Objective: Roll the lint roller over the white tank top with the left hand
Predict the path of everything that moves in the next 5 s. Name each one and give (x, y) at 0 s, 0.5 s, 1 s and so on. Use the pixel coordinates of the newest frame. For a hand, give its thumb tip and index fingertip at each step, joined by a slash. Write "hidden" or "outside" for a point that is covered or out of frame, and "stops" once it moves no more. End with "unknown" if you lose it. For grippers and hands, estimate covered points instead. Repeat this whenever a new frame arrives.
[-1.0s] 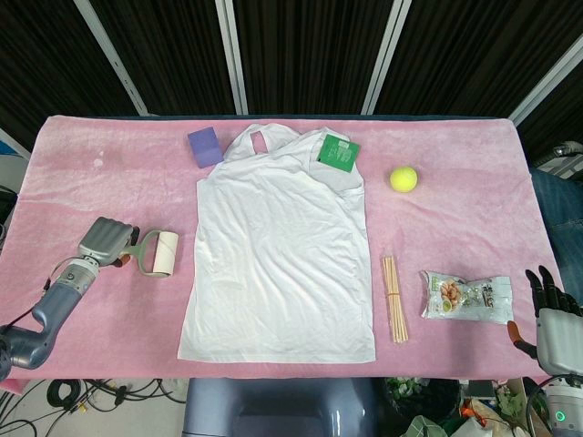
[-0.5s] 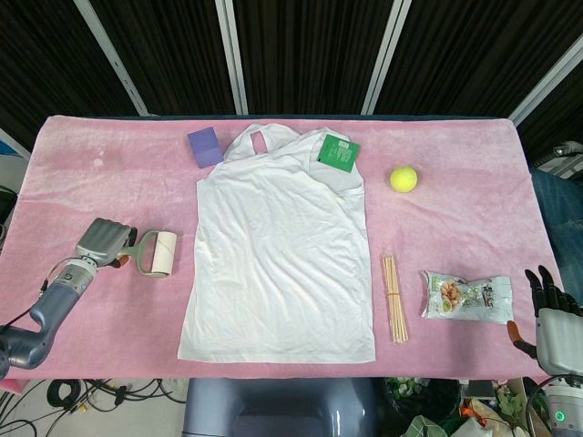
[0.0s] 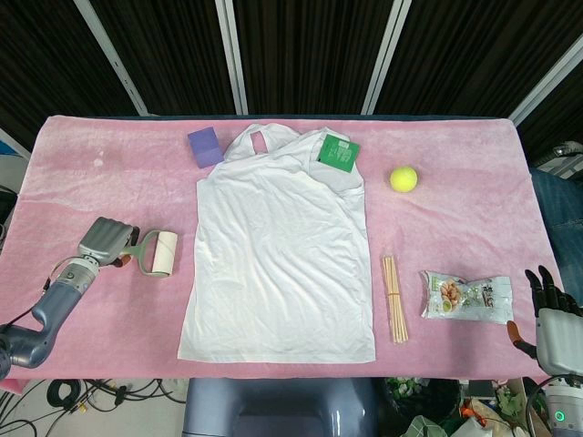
green-handled lint roller: (141, 253) (139, 248) (164, 242) (196, 246) (219, 253) (226, 257) (243, 260) (249, 260) (226, 258) (209, 257) (231, 258)
left hand: (129, 257)/(134, 244) (129, 253)/(132, 240) (156, 249)/(159, 235) (187, 251)/(191, 237) (209, 257)/(215, 244) (216, 261)/(221, 249) (233, 265)/(237, 252) (237, 264)/(241, 252) (215, 262)/(218, 250) (201, 261)/(205, 249) (222, 262)/(227, 250)

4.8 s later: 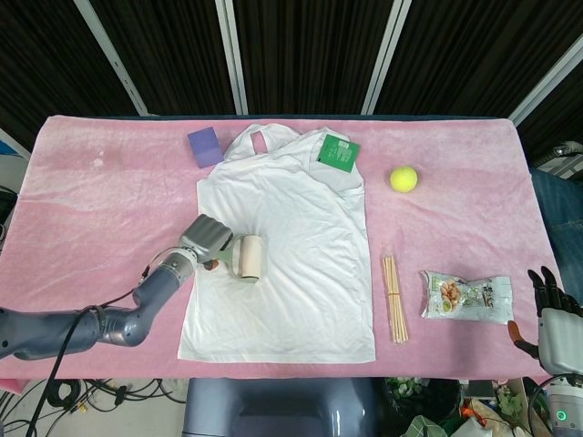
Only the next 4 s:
green-handled lint roller: (225, 258) (239, 259) (226, 257) (204, 249) (169, 250) (142, 252) (140, 254) (143, 258) (143, 258)
left hand: (218, 261)/(222, 249) (228, 263)/(233, 251) (215, 262)/(220, 250) (196, 257)/(200, 243) (160, 257)/(164, 243) (133, 259)/(137, 245) (129, 261)/(139, 237) (128, 266)/(146, 226) (120, 270)/(135, 219)

